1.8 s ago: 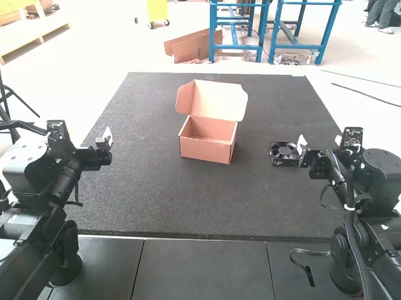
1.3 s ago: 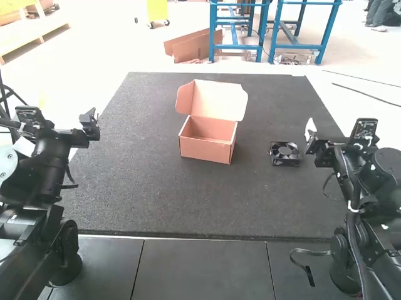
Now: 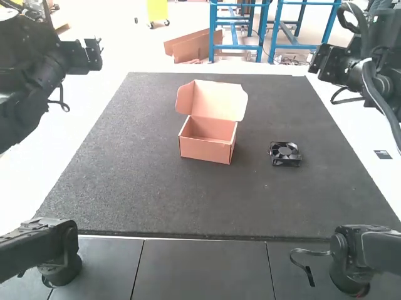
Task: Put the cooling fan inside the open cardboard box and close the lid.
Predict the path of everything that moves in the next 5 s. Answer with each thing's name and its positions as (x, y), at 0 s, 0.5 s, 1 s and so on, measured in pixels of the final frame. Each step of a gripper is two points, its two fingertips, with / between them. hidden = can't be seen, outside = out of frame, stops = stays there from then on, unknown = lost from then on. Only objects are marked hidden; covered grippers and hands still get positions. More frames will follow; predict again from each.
robot's left gripper: (71, 41)/(109, 41) (95, 40)/(126, 39) (108, 78)/(137, 77) (125, 85)/(152, 86) (132, 87)/(158, 88) (132, 88)/(158, 88) (132, 89)/(158, 89) (132, 89)/(158, 89) (131, 89)/(158, 89) (130, 90)/(157, 90) (128, 87)/(155, 87)
robot's right gripper: (312, 58)/(346, 63) (327, 71)/(357, 79) (311, 114)/(337, 120) (311, 130)/(337, 132) (307, 142)/(331, 144) (300, 144)/(323, 146) (296, 147)/(319, 150) (299, 149)/(323, 151) (296, 153)/(320, 156) (298, 152)/(305, 153) (298, 151)/(298, 151)

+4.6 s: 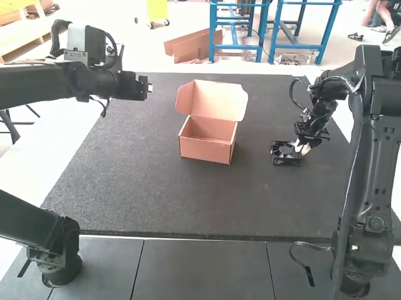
black cooling fan: (286, 153) (286, 151) (256, 139) (226, 126) (195, 114) (209, 118) (209, 133) (208, 137) (207, 140) stops
robot's left gripper: (129, 89)/(156, 89) (128, 87)/(155, 87) (124, 80)/(153, 80) (116, 79)/(146, 80) (114, 85)/(144, 85) (114, 83)/(144, 84) (114, 78)/(144, 79) (121, 80)/(150, 80) (137, 78)/(164, 79) (148, 85)/(174, 86) (147, 80)/(173, 83)
robot's right gripper: (298, 151)/(302, 152) (299, 151)/(299, 151) (295, 123)/(295, 123) (236, 114)/(236, 114) (212, 115)/(212, 115) (224, 119)/(224, 119) (222, 132)/(225, 132) (206, 119)/(230, 129) (243, 86)/(264, 95) (233, 92)/(255, 93) (233, 93)/(255, 96)

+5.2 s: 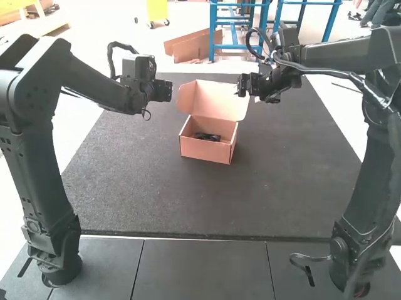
cardboard box with hinged lid: (212, 122) (213, 122) (213, 122) (211, 122) (210, 121) (209, 121) (209, 124) (208, 128) (208, 131) stops
robot's left gripper: (148, 83)/(173, 86) (162, 82)/(186, 86) (166, 84)/(189, 87) (166, 84)/(189, 88) (166, 86)/(189, 89) (164, 87)/(188, 91) (167, 93)/(190, 97) (173, 103)/(194, 107) (156, 90)/(180, 95) (173, 75)/(198, 82) (198, 77)/(222, 84)
robot's right gripper: (233, 96)/(255, 99) (234, 93)/(251, 96) (239, 93)/(246, 94) (235, 99)/(238, 99) (232, 101)/(232, 101) (225, 107)/(225, 107) (229, 115)/(229, 115) (230, 122)/(230, 122) (217, 138)/(238, 131) (222, 96)/(248, 92) (253, 100)/(280, 97)

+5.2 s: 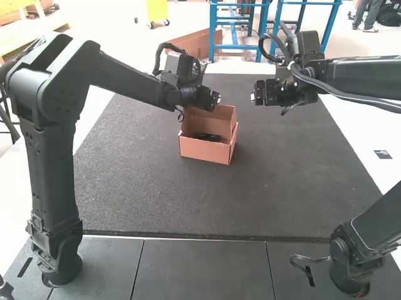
robot's left gripper: (200, 90)/(223, 98) (209, 110)/(231, 118) (205, 121)/(227, 130) (194, 98)/(218, 105) (198, 119)/(220, 128) (196, 121)/(218, 130) (175, 61)/(202, 66) (158, 76)/(185, 82) (128, 92)/(157, 99) (119, 119)/(148, 130) (103, 126)/(134, 136)
robot's right gripper: (254, 100)/(281, 97) (270, 107)/(296, 107) (268, 108)/(294, 109) (268, 108)/(294, 109) (268, 108)/(294, 109) (268, 108)/(294, 109) (268, 85)/(294, 85) (282, 70)/(309, 72) (291, 86)/(320, 87) (300, 104)/(332, 103) (306, 124)/(341, 122)

